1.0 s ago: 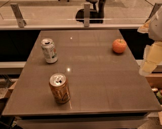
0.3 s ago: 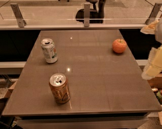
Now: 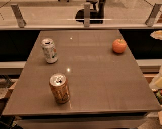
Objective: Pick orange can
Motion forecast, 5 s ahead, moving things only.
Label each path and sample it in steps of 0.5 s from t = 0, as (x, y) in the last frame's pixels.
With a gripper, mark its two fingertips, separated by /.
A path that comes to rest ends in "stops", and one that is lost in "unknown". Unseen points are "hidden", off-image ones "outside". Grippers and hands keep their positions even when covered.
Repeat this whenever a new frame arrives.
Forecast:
robot gripper: (151, 35)/(151, 86) (150, 44)/(148, 98) (142, 45)/(139, 99) (139, 48)/(135, 103) (127, 56)/(120, 114) (119, 62)/(110, 118) (117, 66)/(105, 117) (112, 68)/(98, 116) (105, 68)/(91, 115) (93, 69)/(82, 116) (83, 70)/(74, 117)

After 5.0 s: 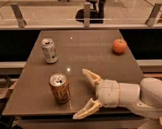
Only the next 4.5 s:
orange can: (60, 89) (60, 89) (60, 89) (60, 89) (60, 88) (59, 87) (58, 87) (58, 83) (59, 74) (55, 67)
robot gripper: (83, 70)/(74, 117) (77, 68)/(67, 118) (70, 67)/(60, 117) (64, 68)/(56, 110) (58, 74)/(52, 98) (58, 75)/(51, 96) (57, 75)/(50, 95) (57, 70)/(50, 91) (58, 62)/(52, 83) (54, 54)/(47, 77)

